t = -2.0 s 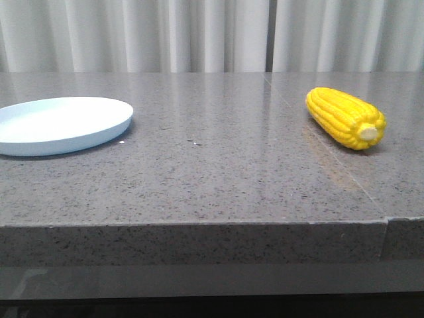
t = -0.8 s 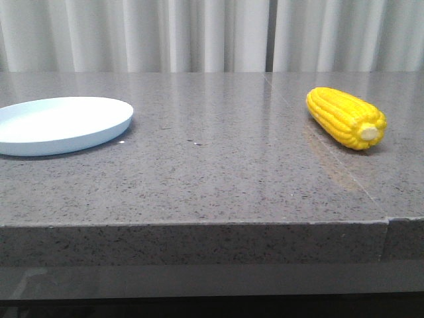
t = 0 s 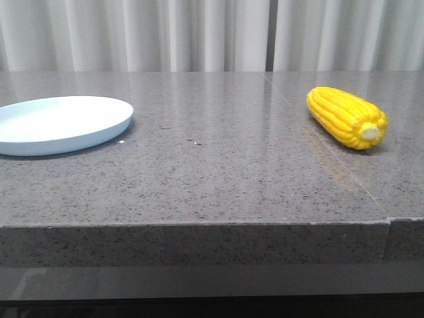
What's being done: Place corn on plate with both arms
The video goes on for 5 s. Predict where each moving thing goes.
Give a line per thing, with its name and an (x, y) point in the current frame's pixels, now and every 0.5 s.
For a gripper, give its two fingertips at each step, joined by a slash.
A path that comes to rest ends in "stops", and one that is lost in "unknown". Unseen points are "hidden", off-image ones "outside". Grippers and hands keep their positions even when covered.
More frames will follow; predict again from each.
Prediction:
light blue plate: (57, 126) (57, 126) (57, 126) (57, 126) (57, 126) (57, 126) (71, 119) (135, 102) (176, 100) (178, 112) (179, 125)
robot's left gripper: outside outside outside outside outside outside/(2, 103) outside (81, 26)/(82, 26) (118, 83)/(127, 81) outside outside

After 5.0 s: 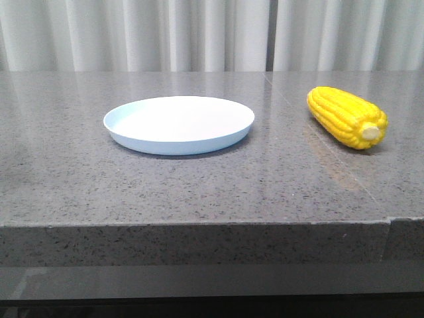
yellow corn cob: (346, 118) (346, 118) (346, 118) (346, 118) (346, 118) (290, 110) (232, 102) (194, 105) (196, 110) (199, 110) (200, 110)
robot's right gripper: outside outside outside outside (325, 101)/(373, 109) (323, 107)/(353, 113) (219, 47)/(248, 59) (174, 106)/(206, 116) (183, 15)/(231, 40) outside outside

